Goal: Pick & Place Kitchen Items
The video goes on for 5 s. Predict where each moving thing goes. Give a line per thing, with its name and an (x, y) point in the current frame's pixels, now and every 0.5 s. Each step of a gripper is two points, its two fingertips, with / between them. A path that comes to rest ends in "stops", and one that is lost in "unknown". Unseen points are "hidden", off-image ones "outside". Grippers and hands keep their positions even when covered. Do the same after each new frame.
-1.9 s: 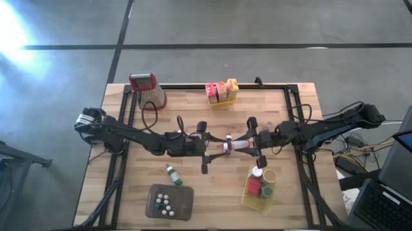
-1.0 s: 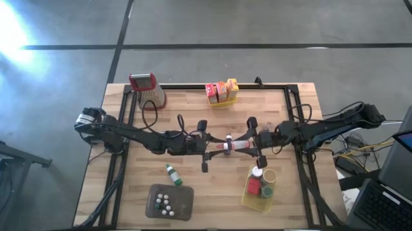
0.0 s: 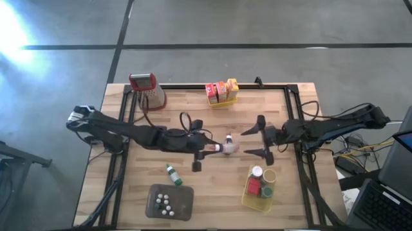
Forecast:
red squeeze bottle with white cap: (226, 148) (199, 158) (180, 164) hidden hidden hidden hidden hidden hidden hidden hidden
robot's left gripper: (220, 144)/(220, 150) (184, 144)/(185, 150) (176, 165)/(176, 170) (177, 182)/(177, 187) (179, 191)/(179, 196) (178, 196)/(178, 202) (180, 201)/(180, 207) (180, 205)/(179, 211) (181, 206)/(179, 212) stops
robot's right gripper: (243, 150)/(240, 135) (256, 128)/(259, 112) (274, 122)/(276, 108) (290, 115)/(291, 103) stops

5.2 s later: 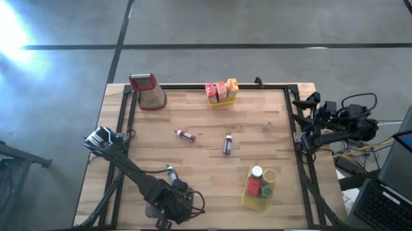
robot's left gripper: (180, 208)/(177, 214) (180, 208)/(177, 214) (182, 205)/(178, 213) (184, 197)/(181, 207) (194, 157)/(195, 168) (198, 125)/(200, 133) (197, 115)/(199, 122) stops
robot's right gripper: (291, 114)/(291, 103) (291, 113)/(291, 104) (291, 114)/(291, 103) (291, 115)/(291, 102) (291, 116)/(291, 101) (291, 116)/(291, 101) (294, 115)/(294, 102) (297, 112)/(296, 101) (280, 113)/(285, 105) (276, 123)/(282, 116) (268, 126)/(276, 118)

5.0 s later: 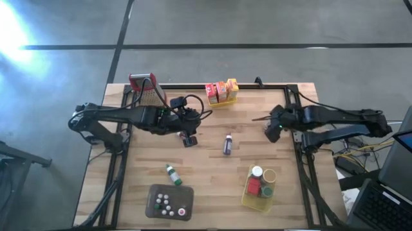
small clear glass shaker: (267, 127) hidden hidden hidden hidden hidden hidden hidden hidden hidden (259, 136)
robot's right gripper: (268, 126)/(276, 118) (268, 125)/(275, 117) (265, 128)/(272, 119) (264, 131)/(270, 122) (264, 129)/(267, 124) (263, 131)/(268, 123) (264, 130)/(268, 124) (264, 131)/(268, 124) (265, 129)/(269, 123) (264, 133)/(267, 127) (259, 136)/(261, 130)

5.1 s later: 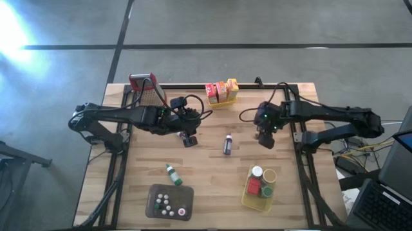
small clear glass shaker: (259, 136) (250, 153) (247, 172) (249, 189) (251, 195) (252, 198) (254, 201) (255, 200) (256, 200) (256, 200) hidden
robot's right gripper: (257, 137)/(258, 131) (250, 158)/(247, 150) (249, 178)/(244, 170) (254, 195)/(248, 187) (257, 208)/(250, 200) (257, 208)/(251, 200) (259, 207)/(253, 199) (259, 207)/(253, 199) (259, 207)/(253, 199) (259, 209)/(251, 200) (251, 206)/(247, 198)

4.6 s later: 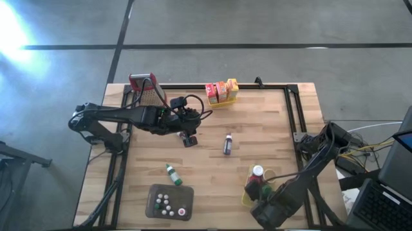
robot's right gripper: (258, 210)/(251, 201) (249, 202)/(247, 195) (239, 170)/(239, 170) (236, 146)/(236, 146) (233, 134)/(233, 134) (231, 144)/(231, 144) (226, 146)/(234, 145) (222, 151)/(233, 151) stops

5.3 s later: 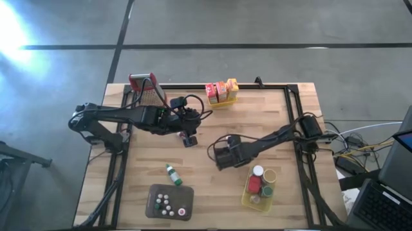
purple squeeze bottle with white cap: hidden (237, 145) (240, 151) (243, 156) (245, 157) (244, 155) (234, 150) (223, 148) (221, 147) stops
robot's left gripper: (197, 115)/(199, 122) (197, 115)/(199, 122) (197, 115)/(199, 122) (199, 114)/(202, 122) (203, 126)/(205, 133) (220, 143)/(219, 151) (219, 143)/(219, 151) (219, 144)/(218, 151) (219, 144)/(217, 155) (218, 144)/(216, 154) (218, 140)/(217, 150)
robot's right gripper: (226, 151)/(232, 150) (238, 151)/(243, 149) (244, 159)/(248, 154) (250, 162)/(251, 156) (253, 161)/(253, 154) (253, 160)/(253, 154) (240, 154)/(240, 148) (228, 152)/(229, 146) (226, 150)/(227, 144) stops

